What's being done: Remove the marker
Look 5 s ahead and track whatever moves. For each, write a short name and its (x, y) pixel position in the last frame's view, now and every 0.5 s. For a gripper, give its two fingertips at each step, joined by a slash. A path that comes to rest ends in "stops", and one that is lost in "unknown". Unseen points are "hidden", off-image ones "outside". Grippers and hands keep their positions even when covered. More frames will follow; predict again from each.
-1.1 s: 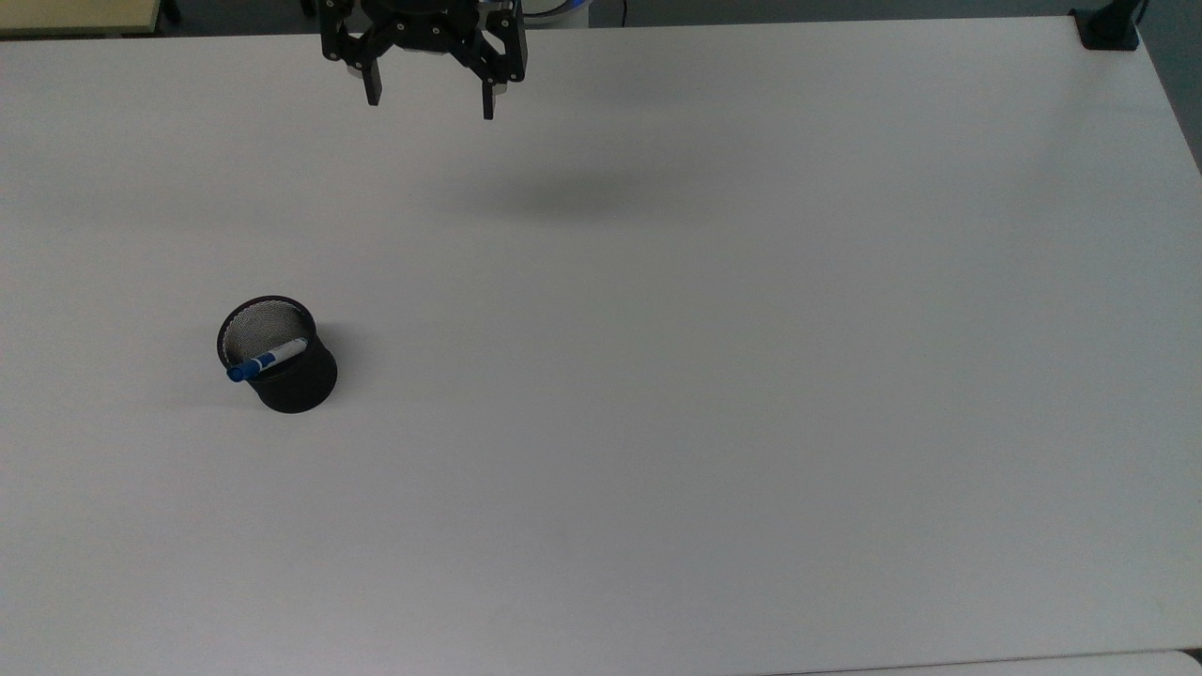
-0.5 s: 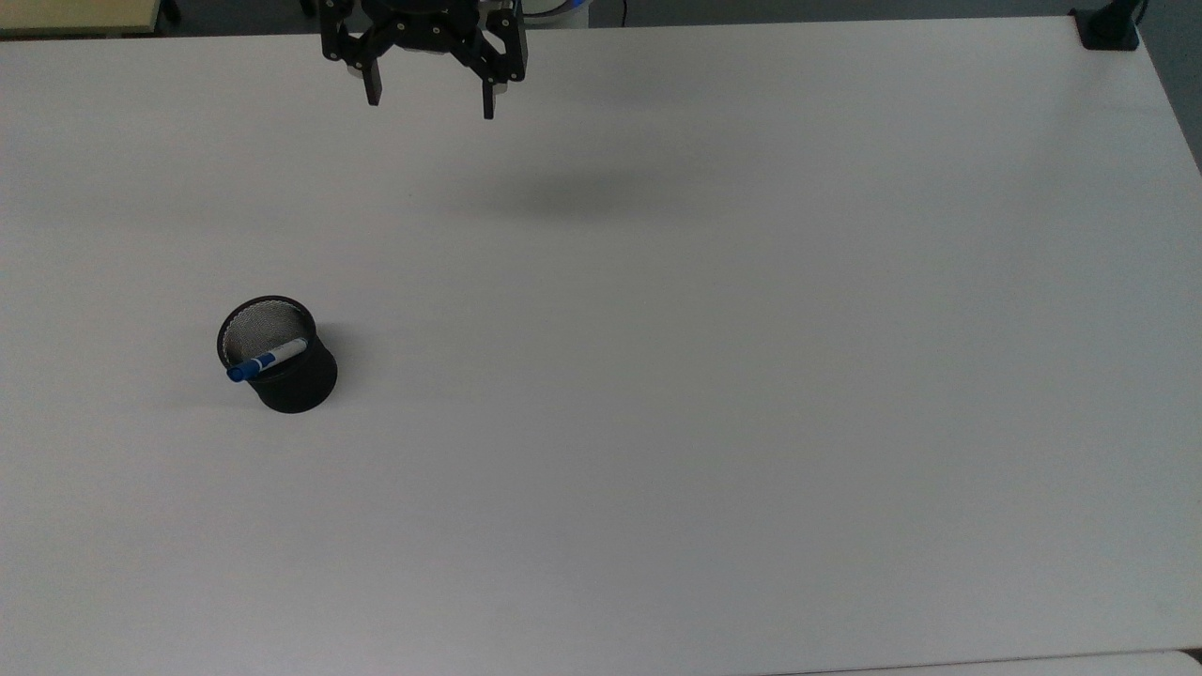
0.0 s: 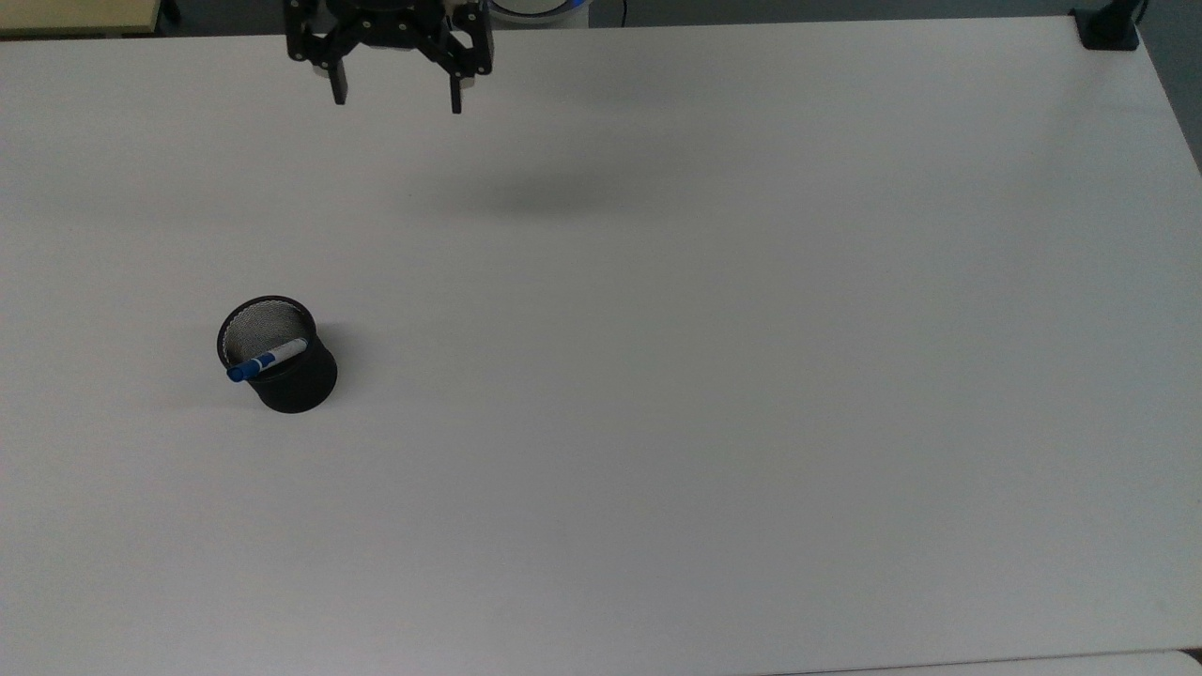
blue and white marker: (267, 359) (267, 359) (267, 359) (267, 359) (259, 355) (235, 311) (292, 182) (394, 204) (423, 244) stops
gripper: (347, 101)/(452, 110) (210, 153)/(317, 163) (186, 309)/(271, 339) (194, 366)/(261, 393) (224, 387)/(239, 394) (162, 327)/(178, 335) (242, 208)/(261, 214) (384, 259)/(400, 261) (404, 293)/(427, 296) (371, 285)/(449, 294) (321, 148)/(417, 163)

